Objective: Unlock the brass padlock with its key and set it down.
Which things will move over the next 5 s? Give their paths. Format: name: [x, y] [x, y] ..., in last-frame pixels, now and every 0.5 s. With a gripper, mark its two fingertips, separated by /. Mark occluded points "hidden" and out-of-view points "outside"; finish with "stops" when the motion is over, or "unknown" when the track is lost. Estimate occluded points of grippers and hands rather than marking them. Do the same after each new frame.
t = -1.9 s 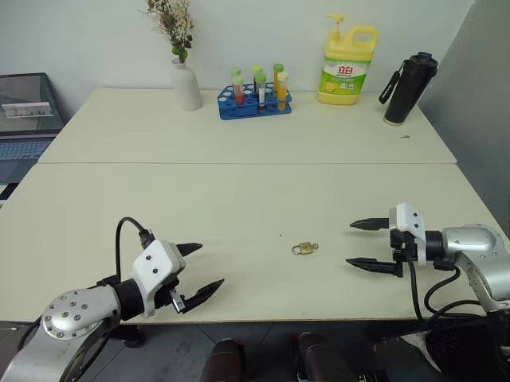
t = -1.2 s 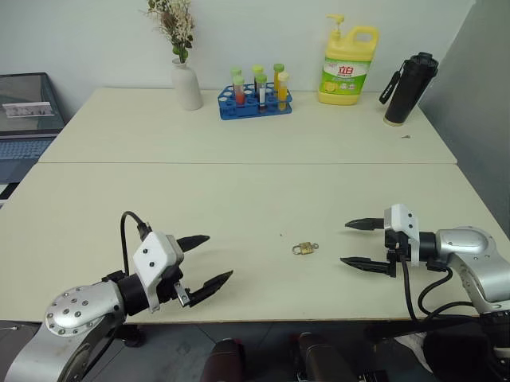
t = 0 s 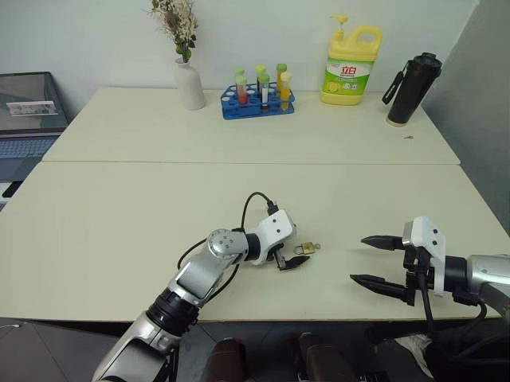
brass padlock: [304, 248] [304, 248] [304, 248] [294, 251] [279, 232] [273, 223] stops
small silver key: [315, 247] [315, 247] [315, 247] [306, 247] [292, 230] [286, 221] stops
left gripper: [296, 226]/[310, 257] [301, 233]/[312, 256] [306, 241]/[313, 254] [300, 242]/[304, 255] [288, 223]/[288, 236] [283, 214]/[281, 228] stops
right gripper: [360, 240]/[349, 275] [360, 239]/[348, 274] [359, 237]/[348, 272] [355, 232]/[344, 267] [322, 212]/[312, 242] [296, 206]/[289, 229] [288, 215]/[285, 226] [282, 223]/[283, 226] [281, 223]/[281, 226] [279, 220]/[279, 224] [279, 219]/[277, 233]

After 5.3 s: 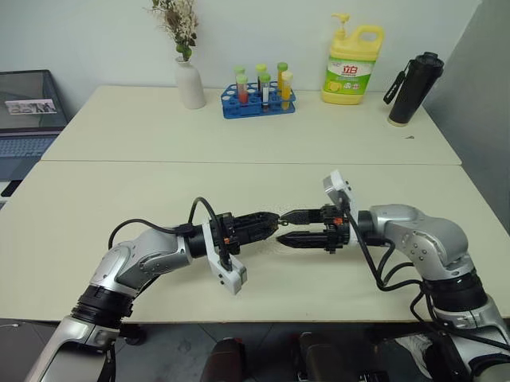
left gripper: [279, 216]/[277, 228] [281, 218]/[279, 230] [281, 217]/[278, 231] [278, 217]/[277, 241] [258, 215]/[260, 237] [245, 209]/[244, 213] [260, 212]/[259, 216] [266, 219]/[265, 223] [268, 223]/[268, 226] [269, 220]/[269, 223] [268, 213]/[268, 216]
right gripper: [280, 218]/[276, 239] [275, 220]/[271, 236] [274, 221]/[272, 229] [273, 219]/[271, 227] [275, 216]/[274, 224] [278, 216]/[277, 224] [276, 218]/[275, 227] [276, 219]/[275, 228] [278, 219]/[276, 228] stops

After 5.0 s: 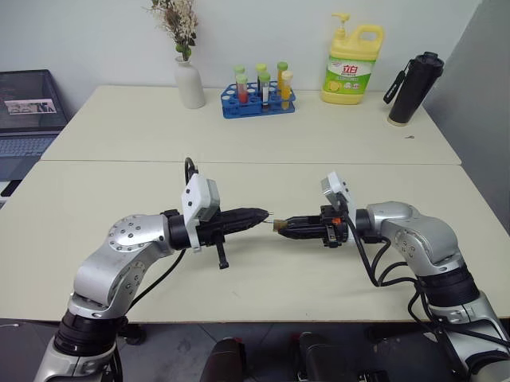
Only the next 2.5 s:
brass padlock: [275, 222] [279, 230] [284, 240] [280, 245] stops
left gripper: [268, 213]/[268, 216] [257, 217]/[258, 236] [243, 224]/[246, 262] [251, 235]/[251, 277] [246, 235]/[249, 275] [225, 234]/[234, 271]
right gripper: [280, 222]/[278, 231] [284, 231]/[282, 239] [288, 241]/[286, 249] [283, 248]/[278, 254] [298, 240]/[290, 255] [322, 225]/[315, 256]

